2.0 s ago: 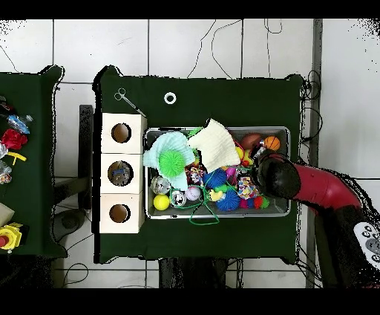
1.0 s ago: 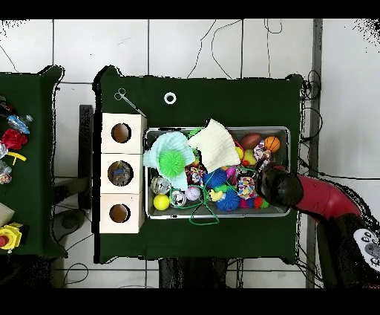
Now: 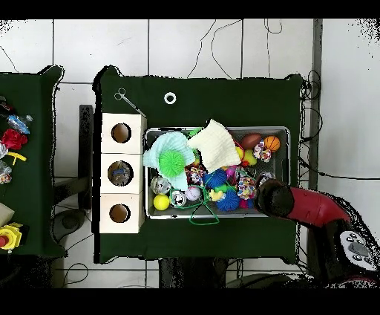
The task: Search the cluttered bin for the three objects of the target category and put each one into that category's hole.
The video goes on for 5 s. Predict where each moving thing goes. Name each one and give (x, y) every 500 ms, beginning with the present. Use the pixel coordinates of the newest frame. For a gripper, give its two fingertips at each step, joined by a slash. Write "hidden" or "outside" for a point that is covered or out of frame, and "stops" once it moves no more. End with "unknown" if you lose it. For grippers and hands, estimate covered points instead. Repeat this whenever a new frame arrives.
gripper: (267, 181)/(276, 187) (264, 190)/(273, 196) (264, 190)/(273, 195) (271, 189)/(281, 194) (286, 185)/(297, 191) (291, 183)/(302, 189) (289, 178)/(299, 184) (287, 172)/(297, 179) (282, 163)/(292, 170) (277, 164)/(287, 171) (271, 167)/(281, 173)

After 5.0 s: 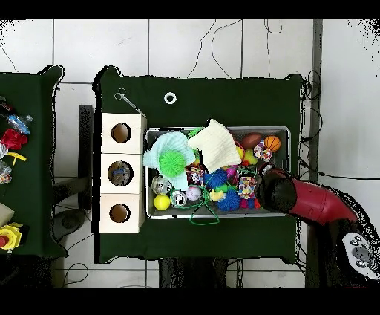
gripper: (271, 167)/(281, 173) (267, 169)/(276, 176) (265, 171)/(274, 177) (265, 174)/(275, 180) (268, 181)/(278, 187) (272, 183)/(281, 189) (272, 182)/(281, 188) (274, 183)/(283, 188) (286, 186)/(293, 192) (288, 181)/(294, 186) (270, 163)/(275, 168)

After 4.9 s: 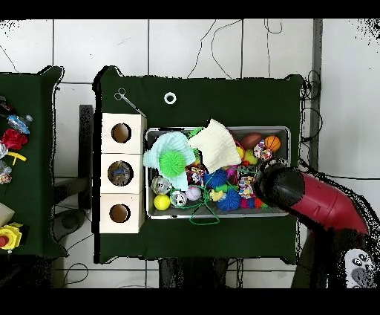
gripper: (276, 167)/(281, 172) (232, 149)/(236, 154) (186, 143)/(188, 148) (171, 129)/(173, 135) (152, 120)/(153, 125) (116, 122)/(117, 128) (94, 134)/(95, 140) (113, 137)/(114, 143) (137, 143)/(138, 149) (146, 153)/(147, 158) (142, 155)/(142, 160)

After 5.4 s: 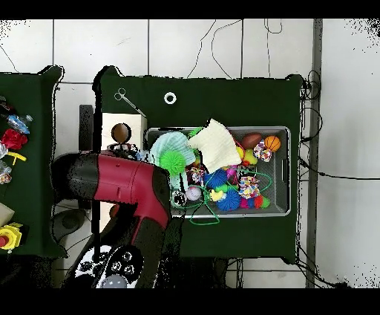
crumpled plastic bottle with blue label: (140, 157) (130, 163) (122, 167) (122, 169) (119, 168) hidden hidden hidden (126, 170) stops
gripper: (139, 156)/(140, 161) (130, 162)/(131, 168) (124, 165)/(127, 177) (121, 164)/(125, 177) (116, 163)/(119, 175) (107, 159)/(111, 172) (107, 159)/(111, 172) (112, 159)/(116, 173) (123, 162)/(127, 175) (126, 166)/(130, 178) (126, 165)/(129, 178)

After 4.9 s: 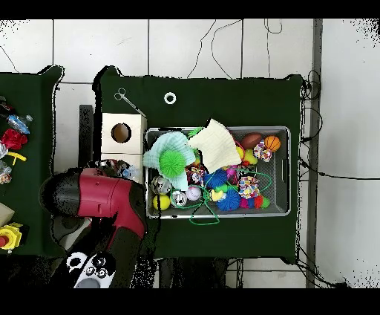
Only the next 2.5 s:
gripper: (126, 165)/(129, 178) (125, 165)/(129, 178) (123, 165)/(126, 176) (121, 169)/(122, 173) (119, 167)/(120, 173) (117, 164)/(120, 176)

